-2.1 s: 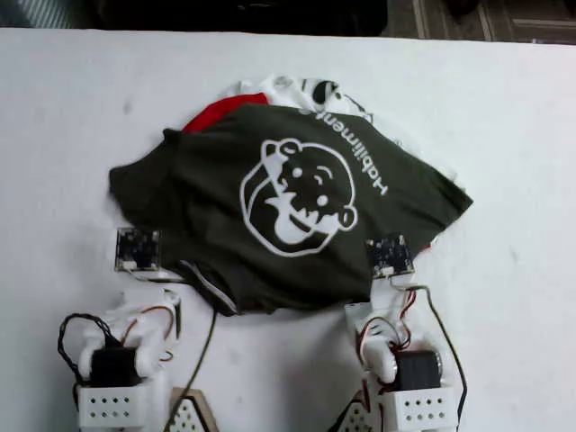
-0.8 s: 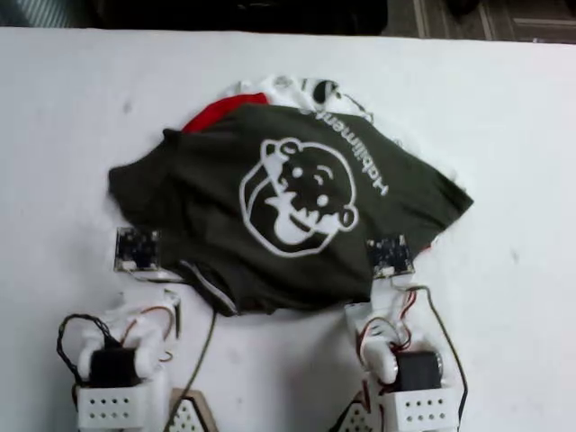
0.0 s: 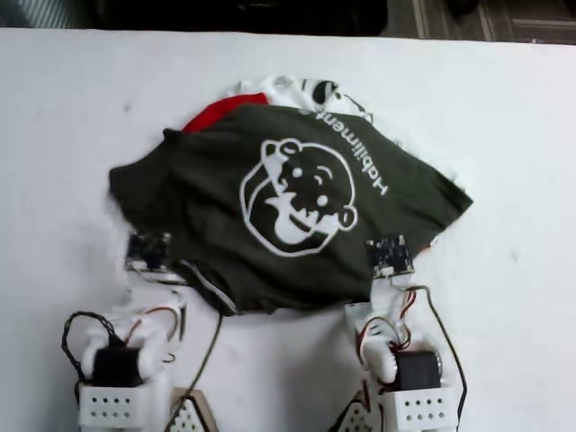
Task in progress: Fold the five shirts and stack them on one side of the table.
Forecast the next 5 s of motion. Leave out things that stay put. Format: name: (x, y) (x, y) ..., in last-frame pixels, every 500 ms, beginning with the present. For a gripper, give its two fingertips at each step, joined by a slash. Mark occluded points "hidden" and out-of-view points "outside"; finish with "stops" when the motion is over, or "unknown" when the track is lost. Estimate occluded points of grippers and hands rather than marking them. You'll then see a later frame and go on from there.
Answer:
dark green shirt: (279, 205) (279, 205) (279, 205) (279, 205) (279, 205) (290, 200) (303, 193) (275, 190) (82, 201) (45, 209) (46, 215)
red shirt: (286, 180) (286, 180) (286, 180) (286, 180) (286, 180) (282, 178) (277, 175) (256, 175) (169, 185) (140, 191) (127, 197)
left gripper: (167, 302)/(158, 301) (175, 299)/(164, 296) (184, 279)/(169, 269) (194, 255)/(174, 235) (237, 284)/(206, 240) (243, 259)/(218, 223) (239, 218)/(224, 198) (203, 183)/(195, 177) (40, 173)/(33, 175) (18, 173)/(10, 176) (32, 175)/(24, 177)

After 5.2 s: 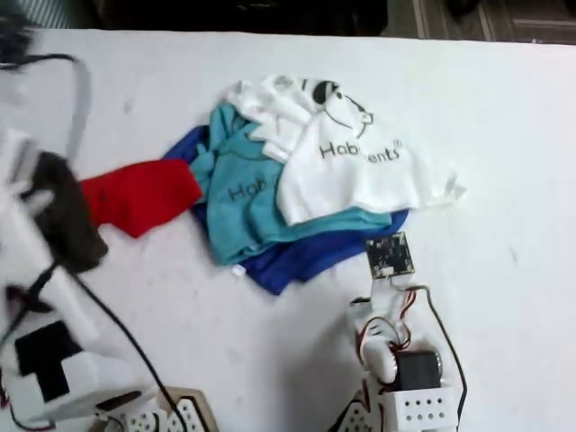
dark green shirt: (47, 218) (43, 230) (23, 237) (14, 238) (28, 237) (43, 245) stops
red shirt: (121, 199) (96, 193) (62, 186) (42, 181) (43, 181) (43, 182) (43, 182) (43, 182) (43, 182) hidden (41, 184)
white shirt: (340, 155) (340, 155) (340, 155) (340, 155) (340, 155) (340, 155) (340, 155) (340, 155) (319, 153) (295, 163) (290, 168)
teal shirt: (272, 189) (272, 189) (272, 189) (272, 189) (272, 189) (272, 189) (272, 189) (272, 189) (242, 182) (128, 160) (50, 189)
left gripper: (38, 175)/(29, 177) outside outside outside outside (116, 204)/(85, 198) (203, 215)/(179, 198) (290, 226)/(274, 198) (236, 158)/(227, 147) outside outside

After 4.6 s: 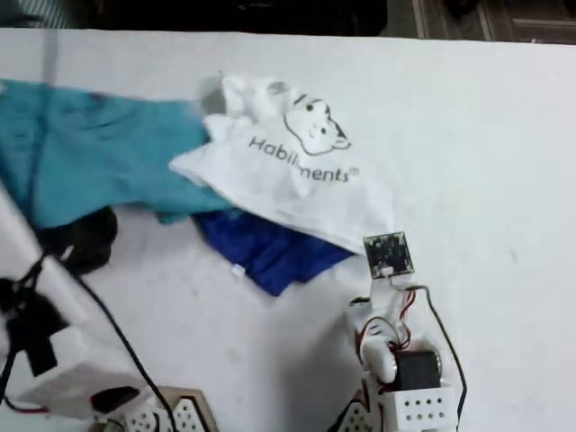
white shirt: (290, 166) (290, 168) (290, 168) (290, 168) (290, 168) (276, 163) (208, 139) (140, 115) (35, 173) (14, 187) (14, 187)
teal shirt: (101, 155) (38, 198) (43, 203) stops
left gripper: outside outside outside outside (212, 172)/(188, 137) (227, 173)/(209, 140) (137, 123)/(123, 106) (47, 72)/(38, 72) outside outside outside

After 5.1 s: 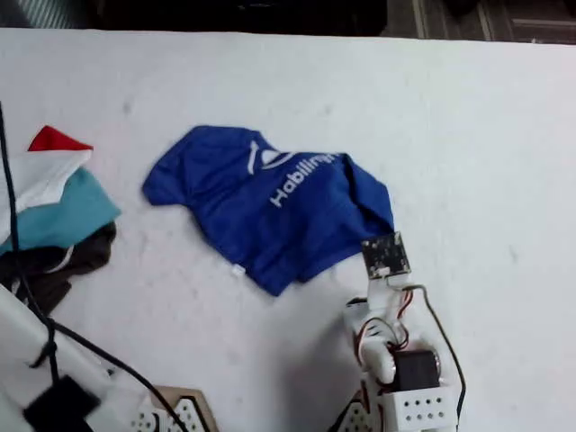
royal blue shirt: (272, 203) (272, 203) (272, 203) (272, 203) (272, 203) (272, 203) (275, 201) (288, 199) (324, 204) (337, 206) (356, 202)
left gripper: outside outside outside outside outside outside outside outside (124, 232)/(95, 205) (213, 191)/(190, 159) (260, 161)/(239, 141)
right gripper: (359, 306)/(369, 304) (333, 291)/(345, 281) (308, 277)/(322, 257) (264, 278)/(282, 244) (241, 281)/(263, 245) (245, 269)/(255, 254) (273, 251)/(279, 242) (324, 235)/(330, 226) (431, 232)/(436, 222) (451, 222)/(455, 213) (471, 205)/(477, 196)

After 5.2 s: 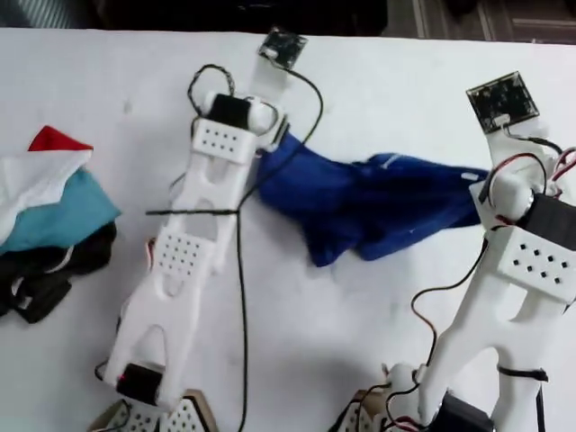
royal blue shirt: (364, 201) (356, 205) (360, 207) (363, 209) (363, 209) (356, 207) (344, 198) (302, 172) (260, 170) (256, 211) (253, 256)
left gripper: (279, 149)/(258, 133) (257, 127)/(233, 107) (269, 152)/(251, 135) (281, 177)/(269, 164) (281, 185)/(274, 175) (260, 170)/(253, 161) (217, 151)/(211, 142) (98, 84)/(87, 74) (21, 86)/(12, 78) (2, 187)/(0, 181) (19, 184)/(12, 175)
right gripper: (480, 198)/(485, 189) (467, 212)/(472, 203) (467, 212)/(472, 203) (467, 212)/(472, 203) (466, 215)/(472, 205) (465, 219)/(471, 210) (472, 204)/(477, 195) (493, 124)/(503, 116) (506, 97)/(519, 91) (524, 149)/(541, 131) (483, 178)/(499, 166)

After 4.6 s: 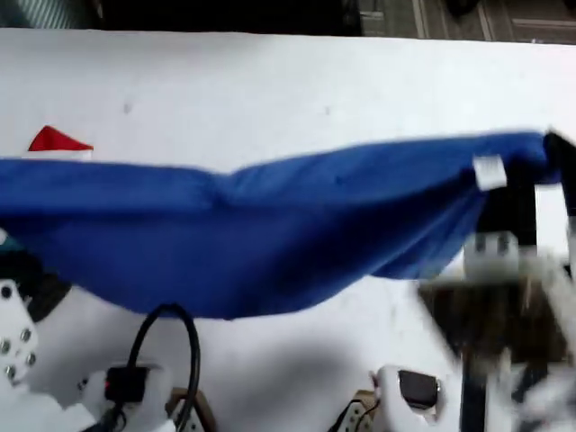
royal blue shirt: (256, 220) (253, 265) (265, 268) (266, 226) (271, 218) (277, 222) (279, 227) stops
left gripper: (0, 212)/(0, 205) (24, 178)/(15, 168) (109, 144)/(100, 135) (142, 99)/(134, 91) (157, 99)/(150, 90) (171, 111)/(164, 102) (170, 140)/(161, 126) (161, 122)/(144, 101) (152, 104)/(126, 77) (150, 159)/(125, 130) (147, 214)/(124, 184)
right gripper: (527, 162)/(546, 142) (472, 182)/(487, 171) (395, 183)/(405, 177) (374, 127)/(384, 120) (376, 117)/(386, 110) (381, 123)/(390, 115) (398, 125)/(407, 118) (389, 117)/(408, 105) (380, 110)/(409, 92) (386, 164)/(416, 148) (391, 218)/(423, 203)

